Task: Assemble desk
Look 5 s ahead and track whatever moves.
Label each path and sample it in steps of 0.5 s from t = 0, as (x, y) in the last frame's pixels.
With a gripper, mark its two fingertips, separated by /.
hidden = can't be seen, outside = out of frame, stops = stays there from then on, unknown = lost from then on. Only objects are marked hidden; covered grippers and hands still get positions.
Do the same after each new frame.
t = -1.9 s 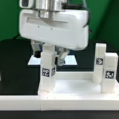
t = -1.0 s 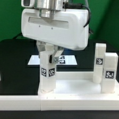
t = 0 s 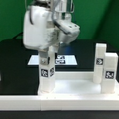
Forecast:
white desk leg: (47, 72) (47, 72) (47, 72) (47, 72) (47, 72) (49, 73) (46, 72) (46, 72) (46, 72) (43, 71) (45, 72)
white desk tabletop: (77, 85) (77, 85) (77, 85) (77, 85) (77, 85) (77, 85) (77, 85) (77, 85) (77, 85) (73, 84) (74, 84)
gripper: (51, 61)/(46, 63) (46, 61)/(53, 68) (36, 60)/(56, 66) (41, 61)/(53, 65) (45, 62)/(50, 65) (52, 63)/(49, 65) (52, 62)/(47, 65) (46, 60)/(53, 68) (33, 59)/(53, 66) (33, 60)/(47, 64) (38, 60)/(44, 64)

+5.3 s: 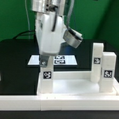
gripper: (42, 62)/(43, 66) (43, 63)/(43, 66) (44, 61)/(43, 68) (44, 60)/(45, 68) (51, 55)/(54, 56) (46, 56)/(49, 54) (36, 55)/(48, 53) (40, 57)/(61, 58) (42, 58)/(67, 62) (33, 52)/(59, 52) (29, 58)/(55, 59)

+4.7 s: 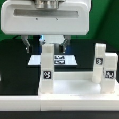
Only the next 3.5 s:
white desk leg: (47, 73) (47, 73) (42, 73) (44, 73) (46, 73) stops
white desk tabletop: (76, 85) (76, 85) (72, 85) (74, 85) (76, 85) stops
gripper: (33, 53)/(59, 53) (30, 61)/(55, 61) (37, 61)/(48, 62) (44, 60)/(52, 64) (49, 61)/(50, 65) (50, 61)/(48, 65) (51, 61)/(46, 64) (54, 58)/(47, 63)

